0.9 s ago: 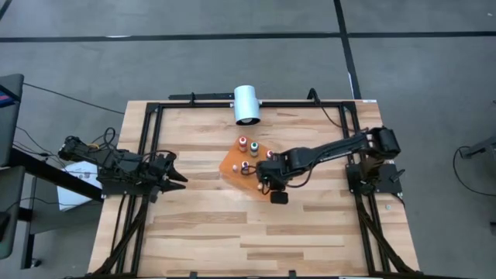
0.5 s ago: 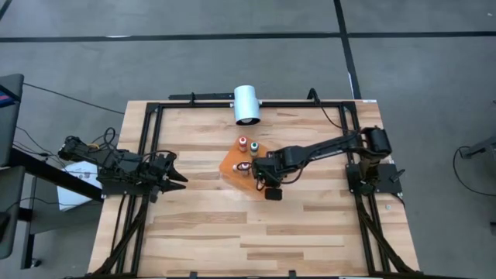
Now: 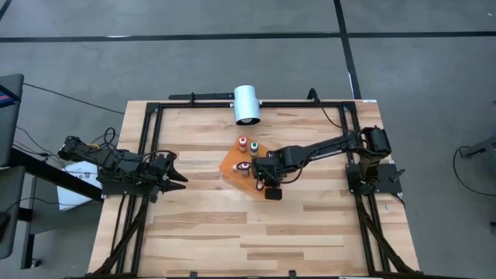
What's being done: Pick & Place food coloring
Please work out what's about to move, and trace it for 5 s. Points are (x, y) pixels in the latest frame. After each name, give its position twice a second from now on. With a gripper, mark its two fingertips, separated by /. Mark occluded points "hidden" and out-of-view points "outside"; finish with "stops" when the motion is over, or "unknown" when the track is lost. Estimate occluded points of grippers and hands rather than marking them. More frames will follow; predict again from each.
robot's right gripper: (267, 183)/(267, 179) (266, 183)/(266, 179) (266, 184)/(266, 178) (261, 176)/(261, 168) (269, 165)/(268, 156) (271, 174)/(271, 166) (294, 166)/(293, 158) (318, 158)/(318, 151) (323, 164)/(321, 156) (320, 164)/(319, 157) (316, 166)/(315, 159)

